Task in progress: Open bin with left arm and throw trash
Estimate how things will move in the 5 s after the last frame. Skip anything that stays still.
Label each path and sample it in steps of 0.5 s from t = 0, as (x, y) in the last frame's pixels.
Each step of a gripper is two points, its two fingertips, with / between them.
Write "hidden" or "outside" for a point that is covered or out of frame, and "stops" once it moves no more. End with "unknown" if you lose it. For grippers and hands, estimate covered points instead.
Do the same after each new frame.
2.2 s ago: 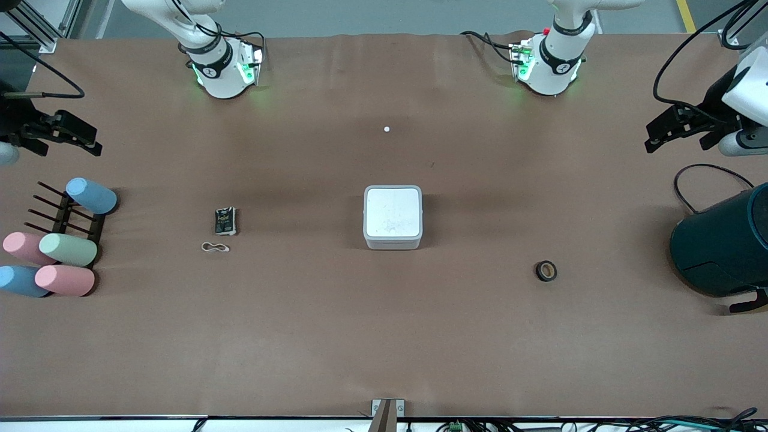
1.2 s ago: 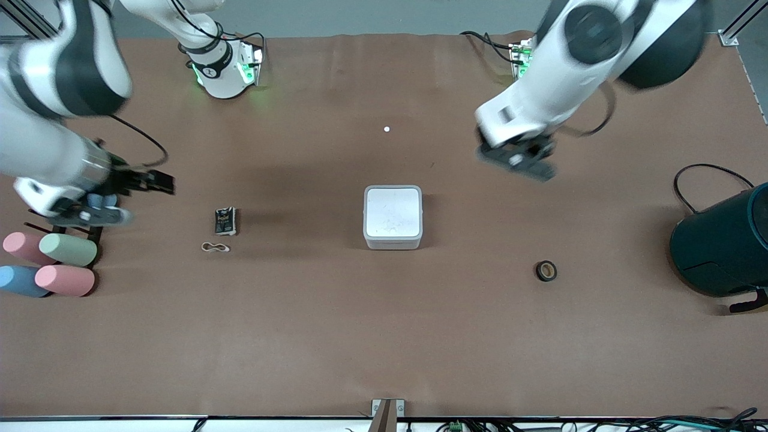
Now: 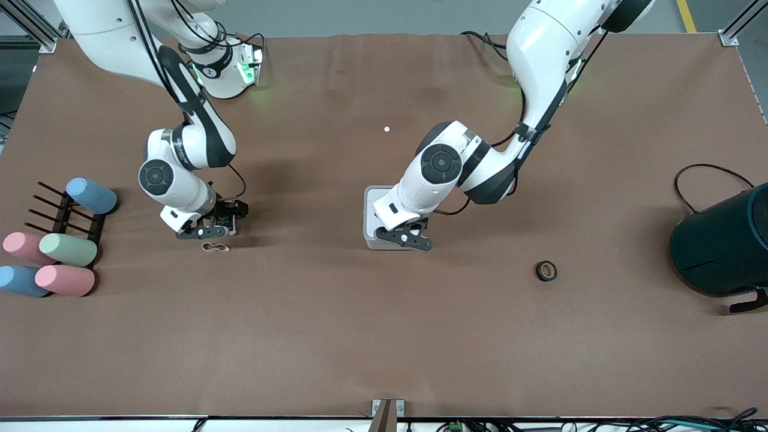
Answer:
small black packet: (226, 221) (226, 221) (233, 222) (282, 224) (349, 224) (365, 221) (381, 219) (385, 213) (384, 207) stops
robot's left gripper: (392, 228)/(392, 228) (416, 236)/(417, 236) (506, 264)/(512, 267) (524, 269)/(552, 282) (530, 266)/(561, 280) (533, 267)/(555, 277) (530, 270)/(545, 277) (472, 263)/(490, 268) (418, 240)/(436, 242) (416, 235)/(434, 237) (398, 218)/(416, 220)
robot's right gripper: (213, 217)/(242, 214) (221, 218)/(240, 216) (223, 215)/(234, 215) (292, 208)/(303, 212) (358, 215)/(368, 221) (388, 205)/(398, 210) (384, 207)/(394, 212) (367, 201)/(395, 217) (291, 206)/(322, 223) (219, 216)/(247, 233) (209, 224)/(228, 247)

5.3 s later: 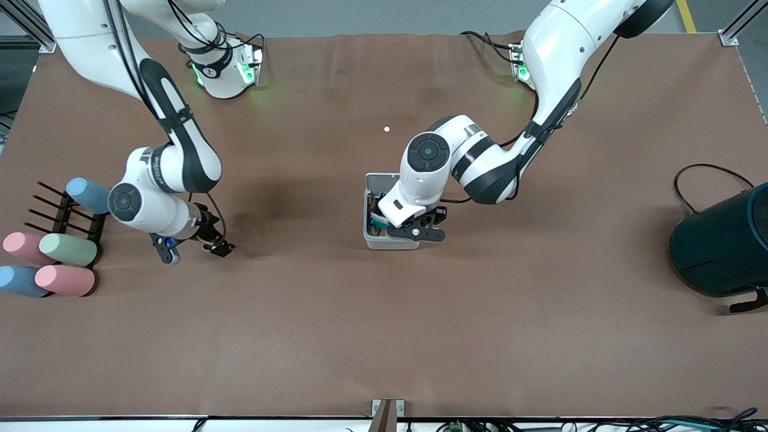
twisted white rubber band: (215, 247) (215, 247) hidden hidden (208, 254) (214, 251) (259, 246) (339, 219) (382, 210) (391, 205) (389, 206)
robot's left gripper: (403, 223)/(421, 224) (402, 224)/(426, 226) (407, 221)/(444, 222) (493, 229)/(534, 219) (593, 200)/(640, 193) (649, 153)/(700, 150) (671, 157)/(722, 153) (671, 166)/(722, 161) stops
robot's right gripper: (217, 222)/(231, 247) (216, 221)/(225, 247) (214, 226)/(221, 252) (213, 233)/(218, 261) (204, 235)/(207, 261) (209, 250)/(210, 257) (253, 248)/(253, 250) (341, 217)/(343, 218) (374, 213)/(376, 214) (387, 200)/(388, 202) (380, 199)/(390, 209)

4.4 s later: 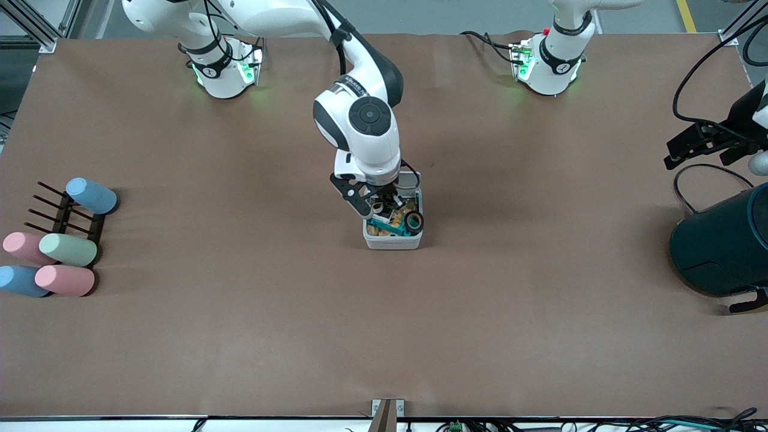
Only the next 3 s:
robot's right gripper: (386, 201)/(387, 203) (382, 200)/(389, 207) (374, 198)/(390, 215) (306, 187)/(325, 210) (176, 154)/(205, 171) (38, 117)/(84, 119) (20, 121)/(74, 119)

